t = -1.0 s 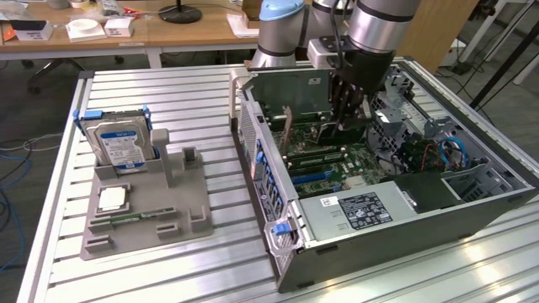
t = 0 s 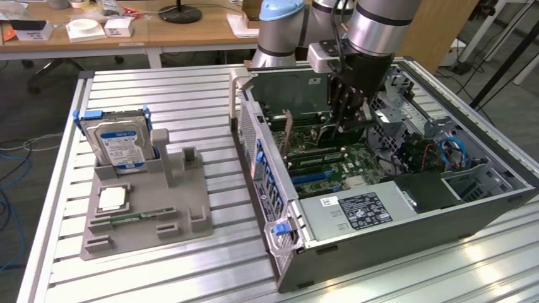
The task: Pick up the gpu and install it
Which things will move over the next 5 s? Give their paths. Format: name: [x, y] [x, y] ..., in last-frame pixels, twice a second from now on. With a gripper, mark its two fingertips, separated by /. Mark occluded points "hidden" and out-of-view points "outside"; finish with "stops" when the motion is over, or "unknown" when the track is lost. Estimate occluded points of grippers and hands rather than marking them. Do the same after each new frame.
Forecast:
graphics card with metal bracket: [328, 138] [328, 140] [329, 141] [329, 143] [330, 144] [330, 146] [330, 147] [329, 148] [329, 149] [328, 152] [326, 154]
gripper: [333, 131]/[336, 138] [333, 132]/[336, 138] [333, 133]/[337, 139] [335, 136]/[339, 142] [336, 138]/[340, 144] [336, 139]/[340, 145] [336, 139]/[340, 145] [336, 140]/[340, 146] [335, 143]/[338, 149] [334, 146]/[337, 152] [332, 149]/[336, 155]

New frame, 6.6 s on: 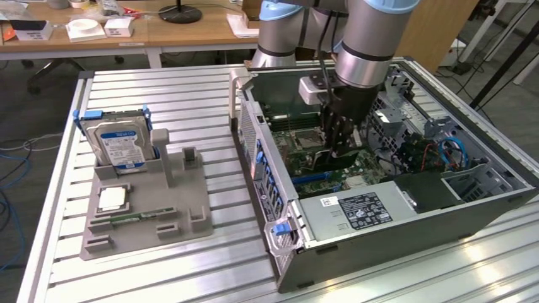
graphics card with metal bracket: [322, 162] [320, 162] [319, 163] [317, 164] [316, 165] [315, 166] stops
gripper: [328, 156]/[331, 162] [326, 157]/[329, 163] [324, 158]/[328, 164] [321, 158]/[325, 165] [320, 159]/[323, 165] [319, 161]/[322, 167] stops

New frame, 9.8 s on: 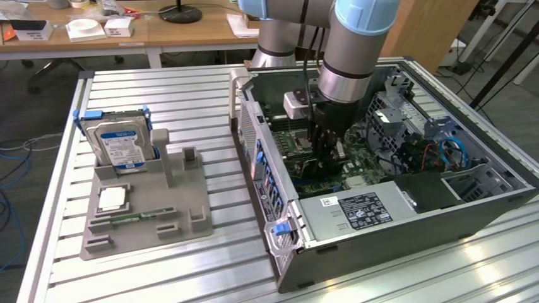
gripper: [314, 166]/[317, 172] [313, 164]/[318, 174] [313, 159]/[321, 174] [315, 151]/[323, 166] [316, 148]/[325, 163] [318, 152]/[322, 160] [320, 155]/[321, 156] stops

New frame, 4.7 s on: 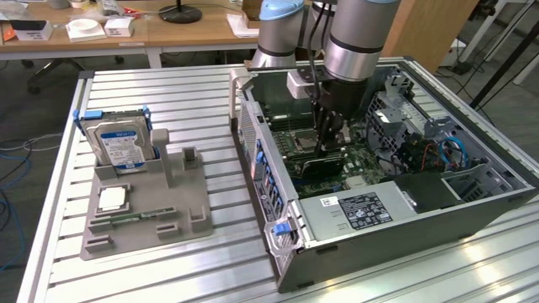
gripper: [320, 156]/[320, 156] [319, 157]/[319, 157] [318, 160]/[318, 160] [318, 160]/[318, 160] [318, 157]/[318, 158] [312, 158]/[312, 159] [305, 160]/[305, 160] [298, 161]/[298, 161] [294, 160]/[294, 160] [292, 158]/[292, 158] [288, 158]/[288, 159]

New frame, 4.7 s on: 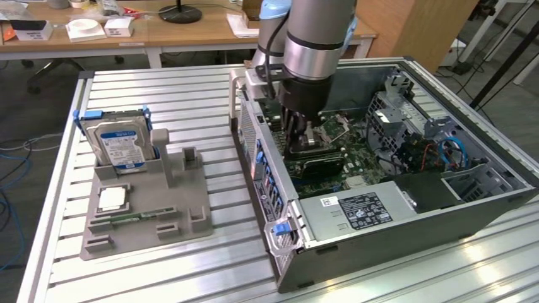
gripper: [290, 158]/[290, 158] [288, 159]/[288, 159] [287, 158]/[287, 158] [286, 156]/[286, 157] [284, 156]/[284, 156] [283, 156]/[283, 156] [282, 156]/[282, 156] stops

